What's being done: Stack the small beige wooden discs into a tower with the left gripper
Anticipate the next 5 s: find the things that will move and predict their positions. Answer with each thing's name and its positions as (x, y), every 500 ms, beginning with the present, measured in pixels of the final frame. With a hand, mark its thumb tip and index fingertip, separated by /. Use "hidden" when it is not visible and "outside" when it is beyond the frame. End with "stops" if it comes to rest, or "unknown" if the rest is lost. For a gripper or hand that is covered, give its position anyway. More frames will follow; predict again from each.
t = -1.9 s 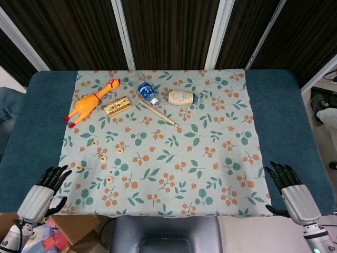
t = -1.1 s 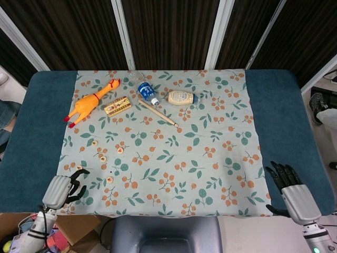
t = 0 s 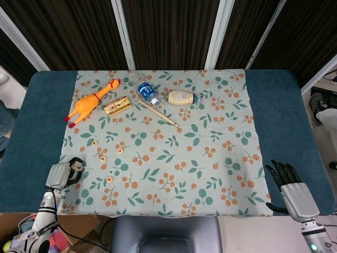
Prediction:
beige wooden disc: (79, 168) (78, 169) (94, 173) (105, 177) (107, 179) stops
left robot hand: (81, 171)/(82, 162) (80, 172)/(82, 166) (95, 177)/(97, 169) (105, 180)/(108, 173) (108, 183)/(110, 176) (107, 183)/(110, 176) (108, 183)/(111, 175) (103, 183)/(106, 174) (98, 188)/(101, 179) (101, 189)/(104, 179) (99, 187)/(103, 177)

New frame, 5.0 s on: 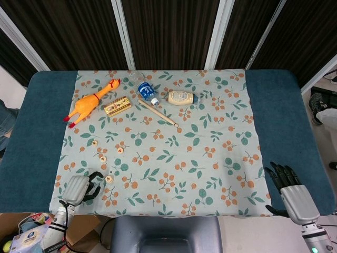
beige wooden disc: (103, 159) (103, 159) (103, 159) (103, 159) (104, 159) (105, 164) (108, 174) (108, 178) stops
left robot hand: (99, 187)/(103, 177) (96, 170)/(98, 160) (99, 163)/(100, 154) (102, 163)/(104, 154) (103, 163)/(104, 155) (105, 168)/(106, 161) (107, 178)/(110, 170) (107, 182)/(110, 173) (107, 182)/(111, 172) (103, 169)/(105, 158) (96, 153)/(98, 142)

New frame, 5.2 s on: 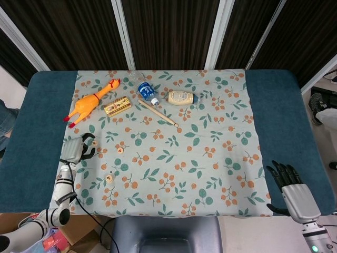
beige wooden disc: (95, 143) (95, 143) (95, 143) (96, 144) (98, 147) (102, 164) (104, 177) (106, 177) stops
left robot hand: (94, 148)/(95, 137) (95, 147)/(95, 138) (94, 147)/(95, 140) (95, 147)/(95, 141) (97, 151)/(98, 144) (101, 168)/(103, 160) (102, 181)/(105, 173) (104, 181)/(107, 174) (105, 182)/(108, 173) (105, 177)/(109, 166) (103, 155)/(105, 144)

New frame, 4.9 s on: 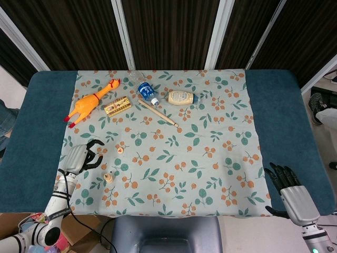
beige wooden disc with red marking: (120, 150) (120, 150) (120, 150) (120, 151) (121, 151) (121, 153) (119, 154) (112, 166) (108, 174) (108, 176) (107, 177)
left robot hand: (102, 156)/(104, 144) (110, 152)/(111, 142) (117, 155)/(118, 147) (118, 155)/(119, 148) (119, 155)/(121, 148) (120, 156)/(122, 149) (119, 158)/(120, 150) (111, 170)/(113, 162) (107, 178)/(110, 171) (106, 181)/(109, 173) (105, 181)/(108, 173)

